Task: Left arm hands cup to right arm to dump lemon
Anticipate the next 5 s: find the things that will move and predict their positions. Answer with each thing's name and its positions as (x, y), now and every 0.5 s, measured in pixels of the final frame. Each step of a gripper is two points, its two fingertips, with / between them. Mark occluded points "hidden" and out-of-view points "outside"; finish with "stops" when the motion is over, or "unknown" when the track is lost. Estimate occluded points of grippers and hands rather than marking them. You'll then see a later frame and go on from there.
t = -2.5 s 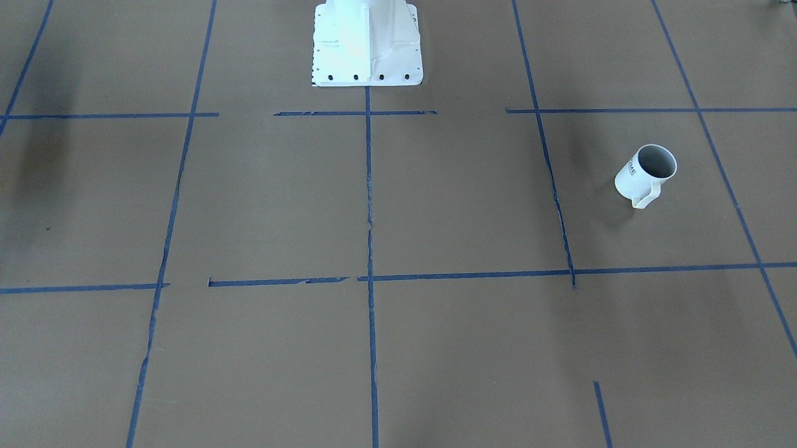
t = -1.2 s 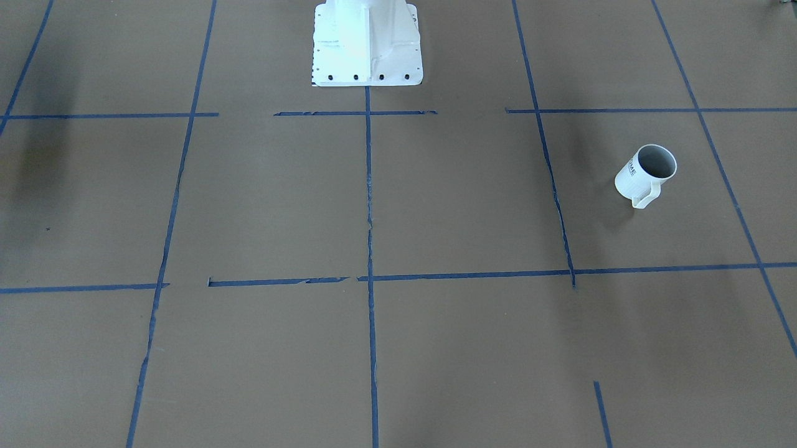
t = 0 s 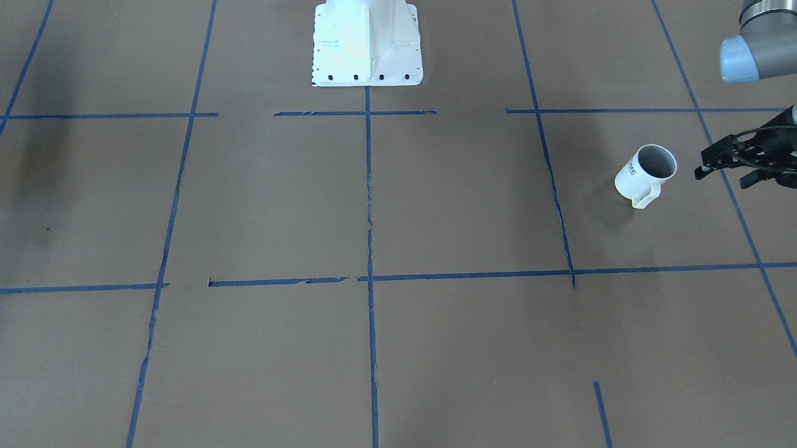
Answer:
white mug: (645, 174) (645, 174) (644, 175) (641, 176) (615, 188) (587, 198) (489, 181) (392, 163) (370, 158) (350, 152) (341, 146)
yellow-green lemon: hidden hidden hidden hidden hidden hidden hidden (391, 165) (370, 161) (350, 156) (341, 150)
robot's left gripper: (732, 175)/(689, 167) (711, 163)/(669, 154) (683, 162)/(645, 154) (671, 168)/(666, 167) (660, 183)/(658, 183) (589, 176)/(587, 177) (469, 145)/(467, 147) (409, 147)/(407, 148) (371, 148)/(369, 150) (363, 137)/(361, 139) (359, 129)/(358, 130)
robot's right gripper: outside outside outside outside (71, 171)/(22, 192) (221, 186)/(168, 204) (309, 161)/(259, 181) (350, 133)/(302, 158) (357, 119)/(311, 146) stops

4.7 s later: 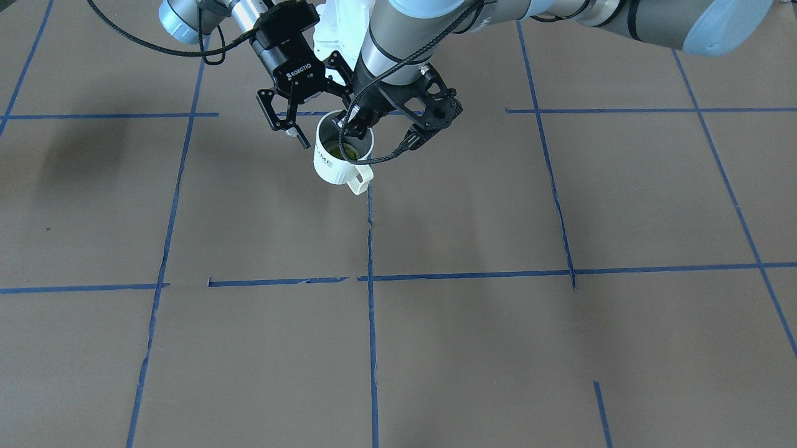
white mug: (342, 151) (339, 143) (337, 136) (334, 129) (331, 128) (321, 130) (298, 131) hidden hidden hidden hidden
yellow-green lemon: (342, 154) (339, 147) (337, 141) (334, 134) (330, 133) (320, 135) (298, 136) hidden hidden hidden hidden
robot's left gripper: (362, 134)/(360, 136) (359, 127)/(357, 128) (357, 122)/(355, 124) (353, 113)/(351, 115) (350, 109)/(347, 111) (367, 89)/(332, 111) (398, 99)/(355, 128) (424, 112)/(384, 144) (430, 114)/(392, 146) stops
robot's right gripper: (356, 121)/(311, 148) (356, 123)/(311, 149) (355, 126)/(310, 152) (355, 129)/(309, 155) (353, 133)/(312, 155) (348, 136)/(307, 158) (320, 139)/(278, 160) (229, 151)/(180, 167) (88, 166)/(39, 174) outside outside

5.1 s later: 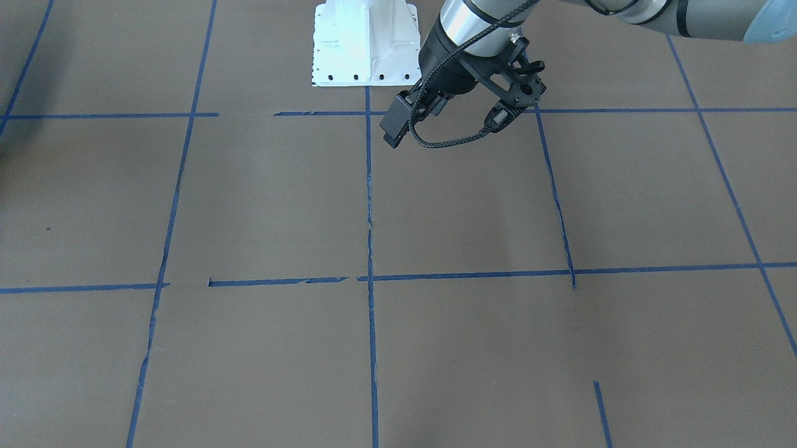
white mug: hidden hidden hidden hidden hidden hidden hidden hidden hidden (203, 191) (247, 170)
robot's left gripper: (433, 111)/(395, 143) (434, 109)/(396, 140) (436, 108)/(397, 138) (439, 108)/(400, 139) (440, 108)/(401, 138) (442, 109)/(404, 140) (444, 110)/(406, 142) (445, 111)/(408, 142) (441, 109)/(402, 139) (429, 114)/(385, 141) (415, 110)/(367, 131)
robot's right gripper: outside outside outside outside outside outside outside outside (73, 205)/(64, 219) (272, 196)/(223, 208) (331, 169)/(281, 174)

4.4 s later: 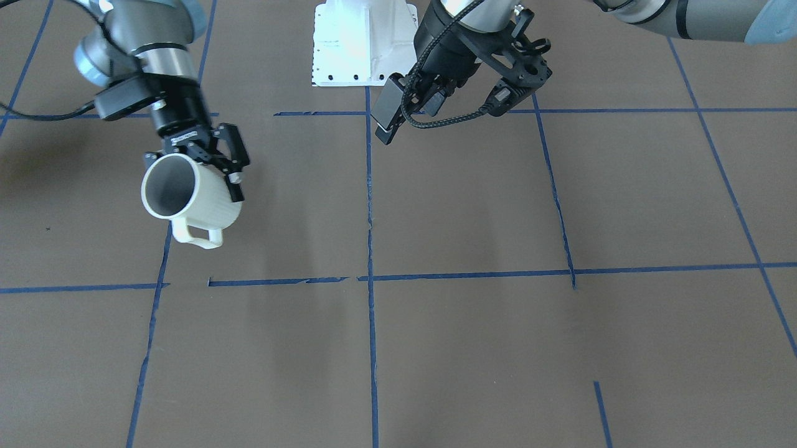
white mug: (192, 197) (237, 175) (281, 153) (323, 133) (324, 132) (326, 129) (328, 125) (330, 121) (338, 111) (405, 114) (523, 140)
robot's left gripper: (431, 113)/(389, 141) (420, 112)/(373, 135) (401, 103)/(352, 120) (392, 107)/(342, 118) (378, 108)/(336, 116) (374, 107)/(336, 113) (366, 109)/(343, 113) (358, 108)/(356, 108) (364, 95)/(362, 95) (441, 96)/(439, 96) (566, 127)/(564, 127)
robot's right gripper: (232, 204)/(188, 219) (325, 173)/(274, 180) (339, 158)/(290, 161) (343, 152)/(295, 155) (344, 151)/(296, 153) (347, 146)/(299, 149) (348, 143)/(300, 146) (351, 135)/(299, 140) (352, 135)/(301, 139) (348, 143)/(296, 149) (295, 195)/(239, 203)

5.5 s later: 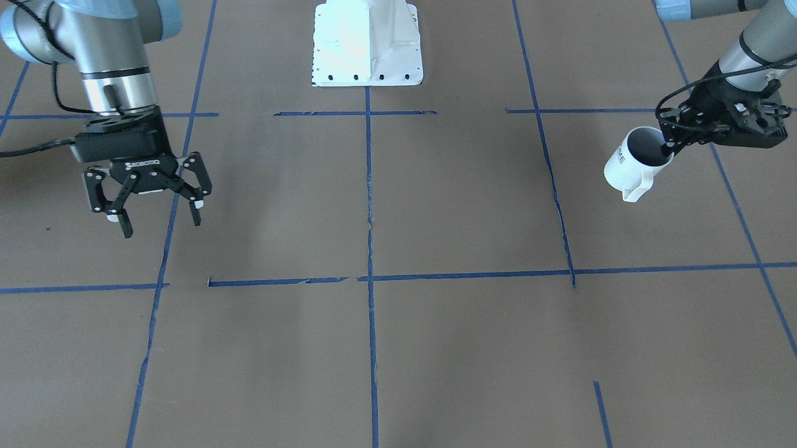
white mug: (636, 162) (644, 175) (653, 188) (660, 200) stops
robot's left gripper: (673, 145)/(671, 145) (693, 162)/(692, 162) (695, 174)/(693, 174) (697, 180)/(689, 181) (745, 170)/(705, 171) outside outside outside outside stops
robot's right gripper: (197, 225)/(134, 236) (99, 220)/(31, 230) (54, 197)/outside (53, 189)/outside (31, 185)/outside outside outside outside outside stops

